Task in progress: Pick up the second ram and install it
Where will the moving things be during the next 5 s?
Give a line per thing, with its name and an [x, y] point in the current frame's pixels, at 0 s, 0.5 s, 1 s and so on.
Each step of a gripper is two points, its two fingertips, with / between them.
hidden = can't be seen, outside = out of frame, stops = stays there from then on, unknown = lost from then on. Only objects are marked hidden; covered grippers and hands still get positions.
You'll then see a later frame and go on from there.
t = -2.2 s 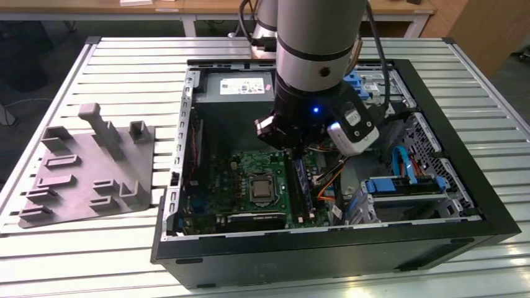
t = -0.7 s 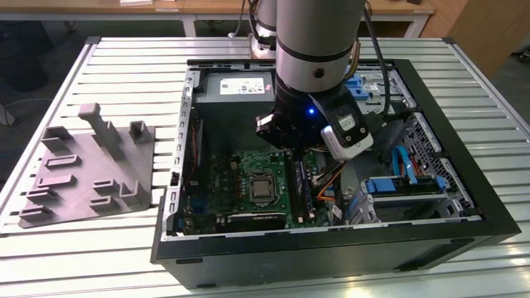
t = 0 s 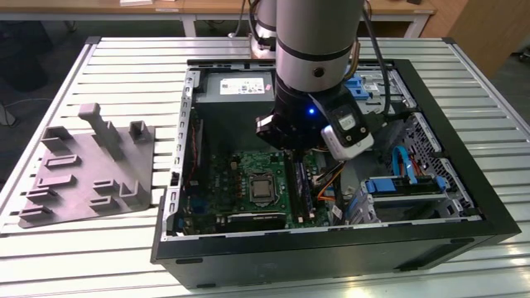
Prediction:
gripper: [300, 161]/[297, 161] [300, 165]/[298, 165] [300, 165]/[297, 165] [298, 167]/[295, 167] [296, 169]/[294, 169] [296, 171]/[294, 171] stops

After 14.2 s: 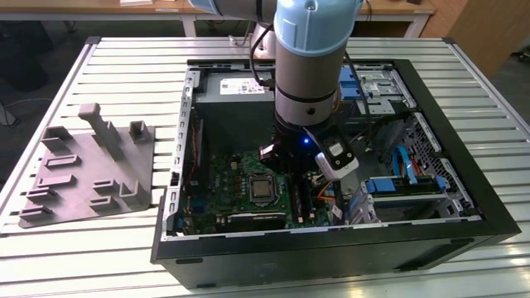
gripper: [298, 182]/[296, 182] [298, 182]/[296, 182] [298, 182]/[296, 183] [298, 183]/[296, 183] [298, 183]/[296, 183] [302, 182]/[292, 183] [303, 182]/[291, 183] [305, 182]/[289, 183] [307, 181]/[287, 183] [308, 177]/[288, 179] [309, 173]/[288, 175]

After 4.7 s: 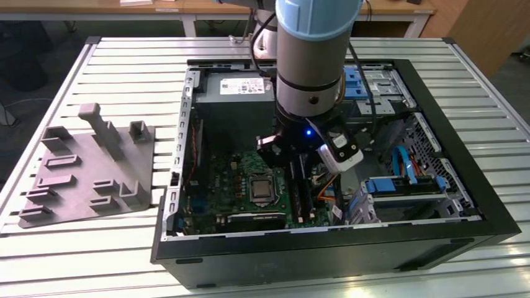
gripper: [309, 175]/[288, 177] [309, 172]/[289, 174] [303, 170]/[295, 171] [300, 167]/[300, 167] stops

